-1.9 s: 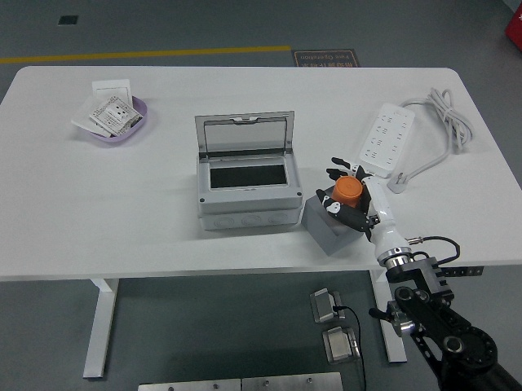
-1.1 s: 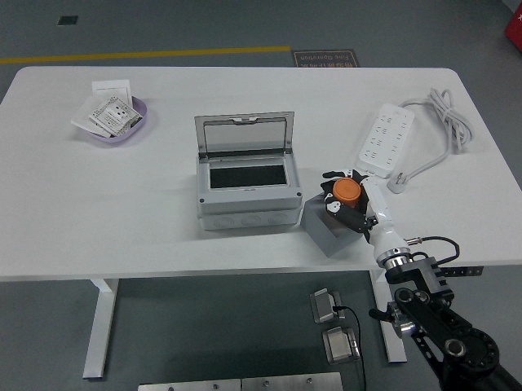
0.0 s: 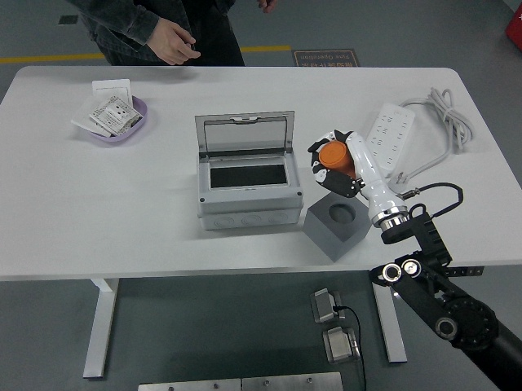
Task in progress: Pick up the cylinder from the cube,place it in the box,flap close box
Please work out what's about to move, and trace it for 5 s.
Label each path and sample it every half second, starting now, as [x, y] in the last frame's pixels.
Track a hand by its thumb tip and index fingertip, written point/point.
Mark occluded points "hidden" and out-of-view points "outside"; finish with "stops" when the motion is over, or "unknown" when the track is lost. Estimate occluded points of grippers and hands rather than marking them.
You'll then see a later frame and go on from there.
orange cylinder: [338, 160] [283, 151] [249, 152] [259, 164] [249, 161] [248, 186] [234, 179] [231, 177] [225, 178] [231, 178] [263, 182]
black and white robot hand: [315, 164]/[309, 150] [268, 162]/[261, 143] [237, 165]/[229, 141] [249, 177]/[242, 153] [237, 175]/[228, 152] [214, 166]/[218, 144] [208, 175]/[220, 142] [205, 177]/[218, 142] [207, 161]/[224, 130] [232, 140]/[248, 112] [249, 107]/[267, 81]
human hand on the left: [194, 42]/[199, 55] [130, 55]/[137, 59] [165, 46]/[172, 48] [174, 63]/[177, 65] [170, 64]/[175, 65] [171, 64]/[175, 65] [130, 48]/[126, 56] [139, 91]/[138, 122] [146, 60]/[142, 82] [153, 79]/[157, 120] [151, 99]/[155, 136]
human hand on the right: [262, 7]/[266, 11] [247, 91]/[239, 110] [244, 116]/[243, 133] [242, 121]/[238, 144] stops

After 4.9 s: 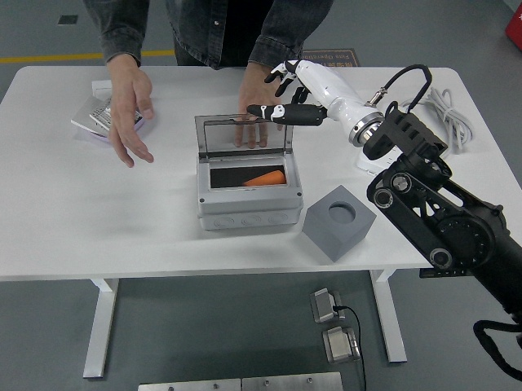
black and white robot hand: [248, 109]/[266, 81] [254, 96]/[272, 81] [254, 90]/[274, 77] [238, 107]/[259, 95] [220, 122]/[241, 108] [206, 129]/[225, 110] [214, 126]/[233, 109] [224, 126]/[242, 110] [225, 135]/[241, 114] [222, 145]/[236, 118] [222, 160]/[235, 130]
human hand on the left: [149, 116]/[152, 160] [159, 31]/[166, 36] outside outside outside outside outside outside outside outside outside

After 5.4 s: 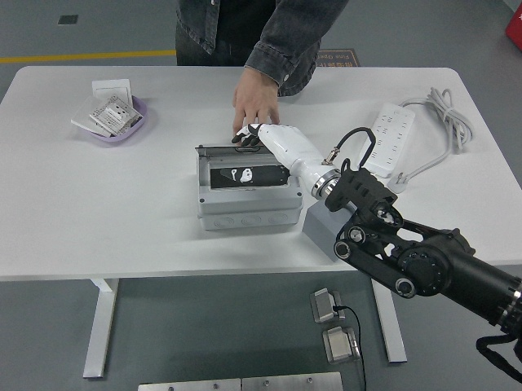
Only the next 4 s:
transparent box lid: [245, 151] [248, 170] stops
black and white robot hand: [221, 172]/[233, 140] [236, 187]/[238, 154] [272, 164]/[285, 133] [374, 130]/[382, 113] [474, 152]/[453, 125] [499, 107]/[468, 104] [515, 83]/[476, 78] [517, 71]/[476, 67] [515, 73]/[475, 67]
human hand on the right: [235, 108]/[236, 143] [220, 108]/[237, 145] [133, 18]/[131, 45] outside outside outside outside outside outside

